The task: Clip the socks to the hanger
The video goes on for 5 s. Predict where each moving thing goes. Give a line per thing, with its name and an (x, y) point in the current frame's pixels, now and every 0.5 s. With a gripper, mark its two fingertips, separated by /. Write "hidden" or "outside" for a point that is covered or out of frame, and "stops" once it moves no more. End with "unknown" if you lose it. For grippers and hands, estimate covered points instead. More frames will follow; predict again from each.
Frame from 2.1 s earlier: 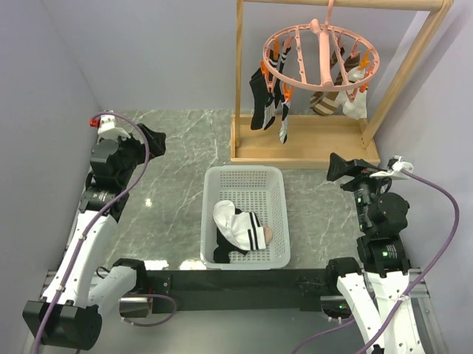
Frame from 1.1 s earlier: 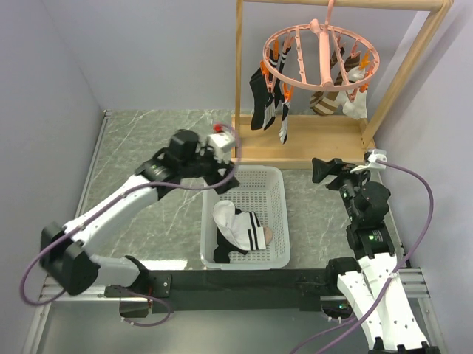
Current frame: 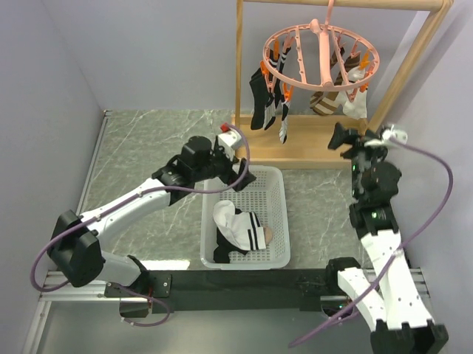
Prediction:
robot's left gripper: (239, 161)/(256, 177) (233, 153)/(251, 168) (233, 155)/(251, 170) (234, 156)/(251, 172) (235, 158)/(252, 174) (235, 159)/(252, 174) (236, 159)/(253, 176) (245, 184)/(255, 205) (247, 202)/(255, 218) (247, 205)/(256, 219) (247, 207)/(255, 218)
robot's right gripper: (338, 122)/(366, 128) (354, 96)/(383, 96) (345, 102)/(368, 97) (340, 101)/(360, 95) (341, 94)/(359, 88) (343, 91)/(353, 87) (345, 89)/(350, 88) stops

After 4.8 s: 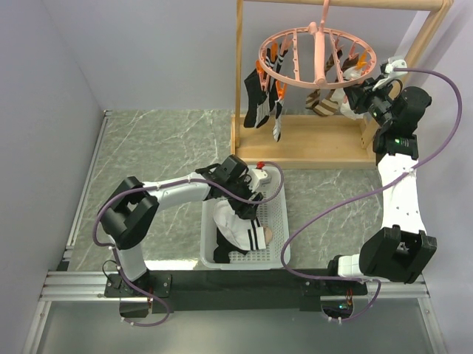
pink round clip hanger: (318, 56) (318, 56) (318, 56) (316, 57) (314, 57) (312, 57) (307, 56) stops
white sock with black stripes: (241, 228) (241, 228) (242, 226) (261, 181) (289, 158) (305, 143) (310, 133) (312, 133) (313, 133) (315, 136) (315, 128)
robot's left gripper: (247, 205)/(255, 218) (248, 209)/(253, 217) (252, 215)/(252, 215) (266, 173)/(266, 173) (293, 140)/(293, 140) (309, 129)/(309, 129) (315, 118)/(315, 118) (317, 120)/(317, 120) (318, 120)/(318, 120) (321, 124)/(321, 124) (322, 114)/(322, 114)
robot's right gripper: (344, 86)/(349, 85) (345, 86)/(349, 85) (345, 86)/(350, 85) (344, 85)/(348, 84) (340, 84)/(344, 83) (339, 83)/(342, 82) (336, 85)/(339, 85) (333, 85)/(337, 85) (334, 84)/(338, 84) (334, 84)/(337, 83) (331, 86)/(334, 85)

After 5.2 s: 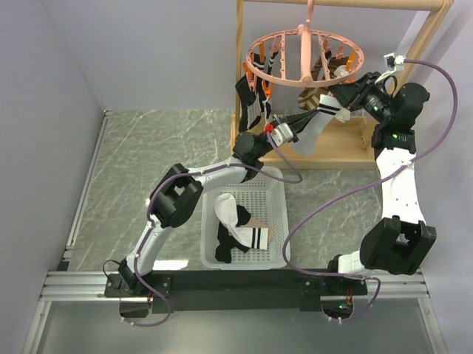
robot's left gripper: (319, 111)/(319, 111) (312, 105)/(312, 105) (311, 105)/(311, 105) (313, 108)/(313, 108) (314, 110)/(314, 110) (313, 113)/(313, 113) (313, 113)/(313, 113) (312, 110)/(312, 110) stops

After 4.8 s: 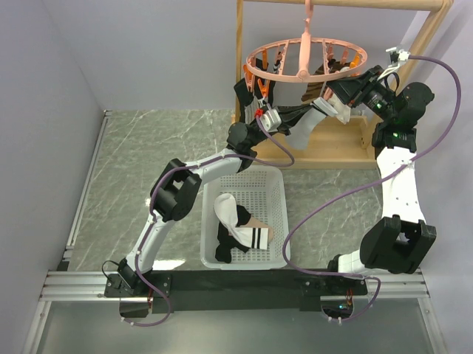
white sock with black stripes: (307, 124) (307, 124) (307, 124) (307, 124) (307, 124) (308, 121) (308, 120) (307, 122) (299, 122) (291, 119) (286, 116)
robot's left gripper: (312, 107)/(312, 107) (312, 107)/(312, 107) (312, 108)/(312, 108) (313, 109)/(313, 109) (313, 108)/(313, 108) (313, 104)/(313, 104) (315, 102)/(315, 102) (313, 109)/(313, 109) (303, 106)/(303, 106) (294, 101)/(294, 101) (289, 99)/(289, 99)
robot's right gripper: (327, 81)/(330, 80) (327, 81)/(330, 80) (327, 81)/(330, 80) (327, 81)/(330, 80) (327, 82)/(330, 81) (325, 85)/(327, 83) (324, 85)/(326, 83) (319, 91)/(330, 85) (338, 84)/(357, 78) (338, 96)/(357, 89) (332, 93)/(351, 83)

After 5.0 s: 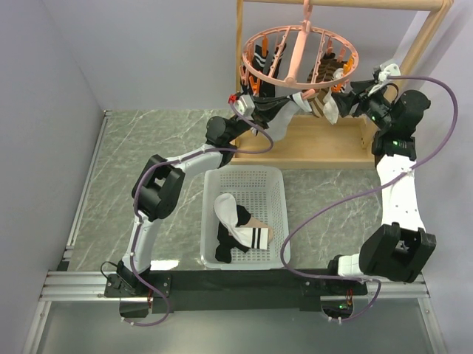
white sock with black stripes: (286, 116) (284, 117) (284, 117) (284, 118) (284, 118) (304, 122) (304, 124) (303, 132) (297, 131) (303, 135) (296, 130)
robot's left gripper: (289, 100)/(289, 100) (287, 99)/(287, 99) (287, 99)/(287, 99) (287, 101)/(287, 101) (287, 101)/(287, 101) (277, 96)/(287, 113) (280, 114)/(290, 132) (245, 167)/(259, 175) (246, 216)/(251, 233) (252, 228)/(255, 245) (254, 230)/(258, 247)
robot's right gripper: (332, 93)/(351, 83) (332, 88)/(350, 79) (330, 87)/(347, 80) (324, 84)/(340, 80) (327, 82)/(334, 80) (324, 85)/(330, 83) (323, 85)/(328, 83) stops

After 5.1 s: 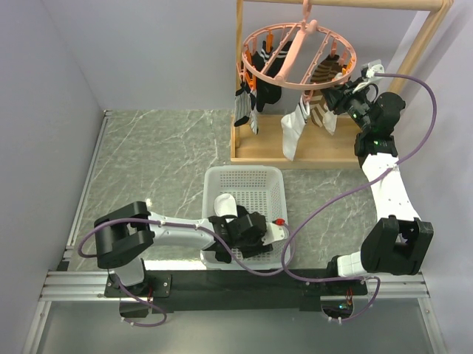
white sock with black stripes: (294, 129) (305, 130) (296, 129) (301, 126) (297, 131) (300, 127) stops
white sock with black stripes: (238, 225) (235, 218) (232, 209) (234, 210) (234, 215) (235, 214) (235, 213) (234, 208) (234, 207) (233, 202) (243, 190)
black sock: (231, 235) (232, 229) (235, 231) (241, 230) stops
robot's left gripper: (254, 232)/(258, 249) (259, 235)/(259, 236) (258, 214)/(258, 215) (257, 201)/(257, 201) (247, 211)/(250, 213) (242, 200)/(253, 205) (250, 198)/(265, 208) (251, 202)/(265, 211) (251, 204)/(255, 206) (244, 193)/(244, 193) (258, 175)/(258, 175)

